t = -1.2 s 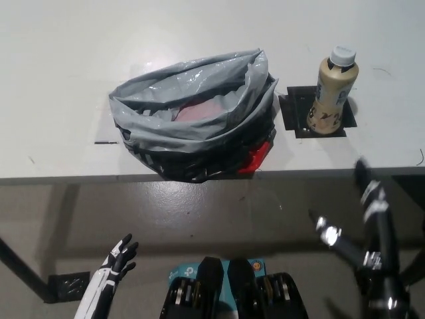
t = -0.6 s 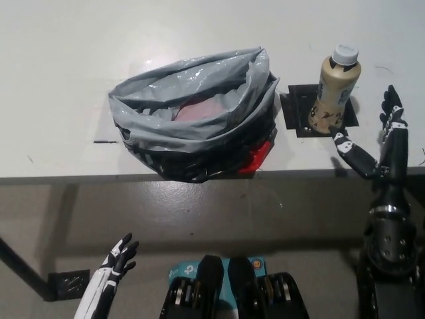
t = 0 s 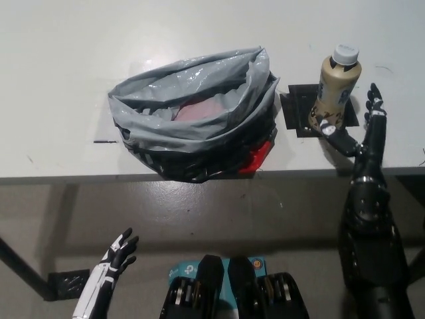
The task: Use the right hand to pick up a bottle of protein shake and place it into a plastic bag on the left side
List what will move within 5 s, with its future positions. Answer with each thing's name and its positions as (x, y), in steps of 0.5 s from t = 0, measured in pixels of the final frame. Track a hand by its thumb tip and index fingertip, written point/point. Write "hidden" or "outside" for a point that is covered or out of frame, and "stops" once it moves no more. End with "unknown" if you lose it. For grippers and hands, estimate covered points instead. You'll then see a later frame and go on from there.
tan protein shake bottle with white cap: (335, 91) (332, 90) (334, 85) (331, 57) (260, 27) (192, 42) (185, 77) (194, 101) (198, 107) stops
left robot hand: (133, 245)/(131, 229) (134, 242)/(131, 225) (134, 234)/(131, 218) (134, 232)/(131, 216) (135, 234)/(133, 217) (139, 229)/(137, 212) (141, 222)/(141, 206) (142, 221)/(142, 204) (143, 222)/(142, 205) (144, 214)/(144, 197) (144, 206)/(145, 190)
right robot hand: (317, 117)/(373, 84) (306, 101)/(361, 69) (314, 80)/(355, 74) (310, 47)/(355, 43) (241, 31)/(282, 11) (188, 61)/(193, 20) (187, 98)/(167, 47) (198, 105)/(175, 48) (191, 62)/(212, 10) (256, 108)/(289, 36) (304, 186)/(337, 102)

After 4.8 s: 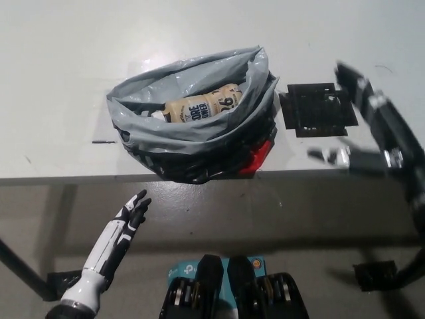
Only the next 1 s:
left robot hand: (144, 207)/(145, 191) (144, 205)/(145, 188) (141, 232)/(140, 215)
right robot hand: (308, 153)/(339, 64) (297, 235)/(333, 159) (292, 274)/(323, 209)

